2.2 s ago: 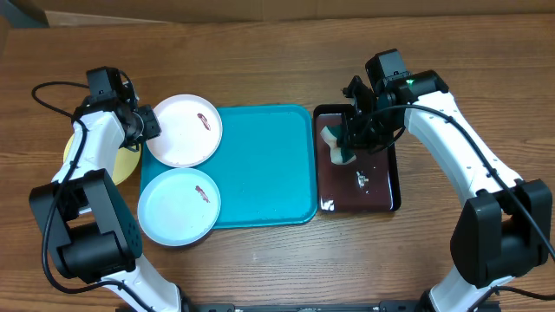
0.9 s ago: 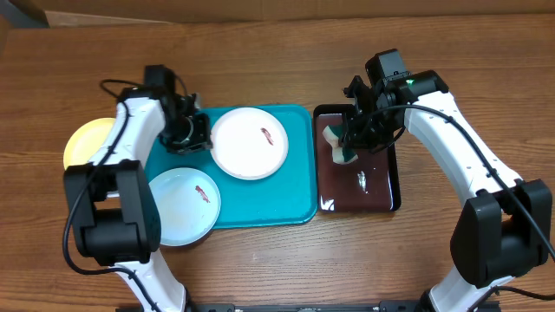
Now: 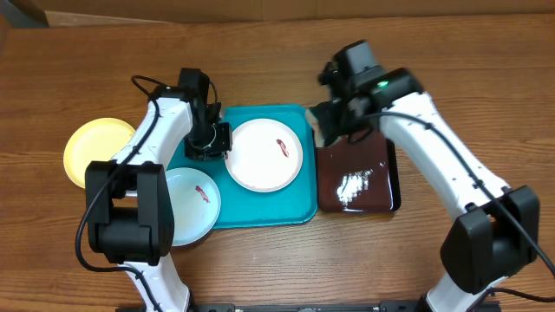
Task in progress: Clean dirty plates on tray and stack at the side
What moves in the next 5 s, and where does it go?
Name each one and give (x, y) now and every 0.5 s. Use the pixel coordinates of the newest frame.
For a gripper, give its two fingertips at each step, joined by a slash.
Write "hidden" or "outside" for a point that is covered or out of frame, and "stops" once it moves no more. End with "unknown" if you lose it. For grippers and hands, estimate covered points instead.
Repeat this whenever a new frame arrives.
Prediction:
green and white sponge: (318, 125) (291, 140) (284, 143) (277, 147) (274, 150) (276, 152) (277, 154) (291, 140) (307, 123) (330, 113) (369, 123)
robot's right gripper: (323, 127)/(323, 127) (295, 129)/(295, 129) (291, 138)/(291, 138) (286, 142)/(286, 142) (282, 142)/(282, 142) (284, 141)/(284, 141) (285, 145)/(285, 145) (271, 157)/(271, 157) (256, 145)/(256, 145) (350, 116)/(350, 116) (375, 125)/(375, 125)

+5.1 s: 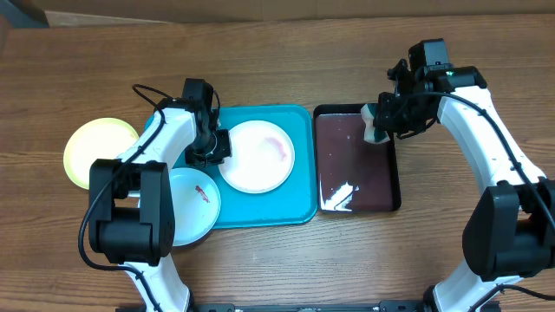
pale pink plate: (256, 157) (258, 137) (265, 101) (321, 96) (349, 89) (353, 85) (355, 94) (305, 107) (204, 120) (120, 138) (93, 170)
green and white sponge: (375, 124) (397, 115) (432, 108) (435, 111) (435, 113) stops
robot's left gripper: (220, 161)/(222, 161) (209, 133)/(210, 133) (230, 101)/(230, 101) (297, 93)/(297, 93) (331, 86)/(331, 86) (333, 84)/(334, 84) (338, 89)/(338, 89) (272, 91)/(273, 91) (152, 115)/(152, 115) (81, 165)/(81, 165) (55, 188)/(70, 164)
robot's right gripper: (377, 124)/(377, 124) (394, 111)/(394, 111) (436, 108)/(436, 108) (438, 112)/(438, 112) (438, 114)/(438, 114) stops

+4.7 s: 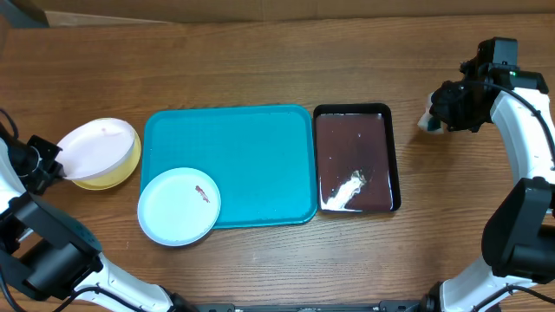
pale pink plate: (96, 149) (91, 184) (84, 210) (84, 210) (82, 211) (70, 178) (97, 146) (93, 153) (98, 153) stops
robot's left gripper: (64, 176)/(64, 176) (60, 197)/(83, 158) (88, 190)/(112, 160) (104, 185)/(109, 178) (109, 183)/(109, 183) (93, 146)/(94, 146) (124, 114)/(124, 114) (122, 123)/(122, 123) (112, 145)/(141, 124) (133, 190)/(161, 172) (143, 227)/(170, 207)

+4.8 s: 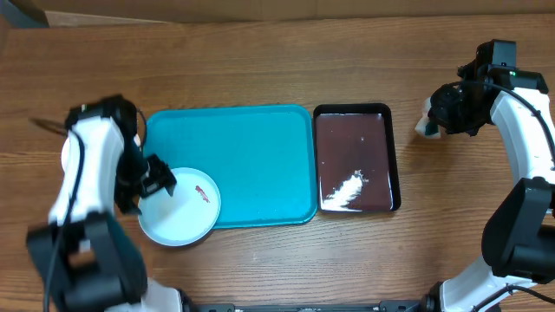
light blue plate: (179, 206) (179, 206) (179, 206) (179, 206) (179, 206) (179, 206) (180, 205) (196, 189) (228, 168) (247, 164) (250, 167)
green and white sponge: (428, 119) (421, 121) (417, 122) (415, 122) (415, 122) (415, 122) (415, 122) (414, 122) (388, 125) (321, 137) (283, 151)
robot's left gripper: (143, 213)/(170, 195) (145, 237)/(166, 217) (140, 240)/(156, 223) (144, 234)/(154, 224) (142, 235)/(153, 224) (143, 233)/(151, 225) (147, 233)/(149, 231) (166, 214)/(166, 214) (193, 182)/(193, 182) (213, 178)/(213, 178) (203, 182)/(212, 176)
robot's right gripper: (432, 119)/(432, 119) (423, 122)/(423, 122) (417, 122)/(417, 122) (417, 122)/(417, 123) (417, 122)/(417, 122) (417, 122)/(417, 122) (417, 122)/(417, 122) (416, 122)/(416, 122) (399, 125)/(399, 125) (322, 136)/(322, 136) (285, 147)/(285, 147)

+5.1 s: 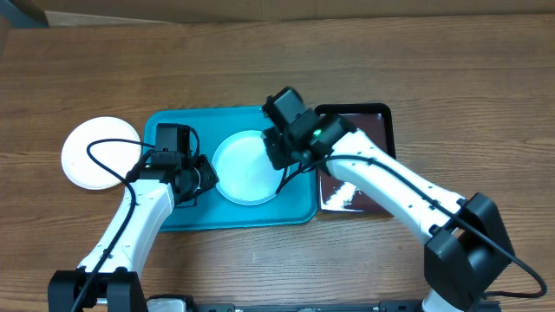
light blue plate: (250, 167) (251, 168) (251, 168) (251, 168) (251, 168) (251, 168) (251, 168) (251, 168) (251, 168) (248, 165) (234, 147)
green and white sponge: (277, 154) (272, 157) (267, 160) (267, 161) (267, 162) (269, 166) (250, 176) (273, 155) (332, 126) (370, 140) (364, 149)
robot's left gripper: (202, 181)/(210, 177) (203, 181)/(211, 177) (211, 177)/(215, 175) (211, 177)/(215, 176) (214, 179)/(215, 179) (214, 179)/(215, 179) (214, 179)/(214, 179) (214, 179)/(216, 179) (211, 180)/(220, 176) (216, 179)/(216, 179) (199, 158)/(199, 158)
robot's right gripper: (281, 148)/(281, 148) (273, 143)/(273, 143) (274, 150)/(274, 150) (275, 154)/(275, 154) (275, 154)/(275, 154) (276, 160)/(276, 160) (252, 172)/(252, 172) (260, 142)/(260, 142) (351, 119)/(351, 119) (370, 142)/(370, 142) (362, 143)/(369, 143)

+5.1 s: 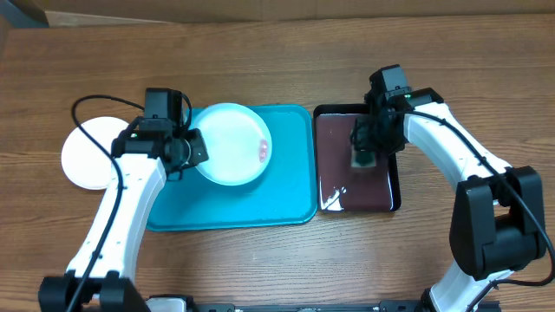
light blue plate: (231, 144) (181, 131) (141, 120) (222, 110) (298, 107) (344, 101) (376, 90) (389, 88) (386, 93) (385, 95) (382, 120)
robot's left gripper: (192, 153)/(192, 153) (145, 142)/(146, 142) (106, 134)/(106, 134) (183, 114)/(183, 114) (253, 104)/(253, 104) (294, 97)/(294, 97) (343, 86)/(343, 86) (358, 94)/(358, 94) (355, 96)/(355, 96) (353, 96)/(353, 96) (351, 120)/(352, 121)
robot's right gripper: (355, 144)/(373, 145) (347, 108)/(384, 113) (350, 105)/(388, 112) (350, 105)/(388, 112) (388, 86)/(423, 101) (475, 91)/(504, 120) (480, 92)/(508, 122) stops

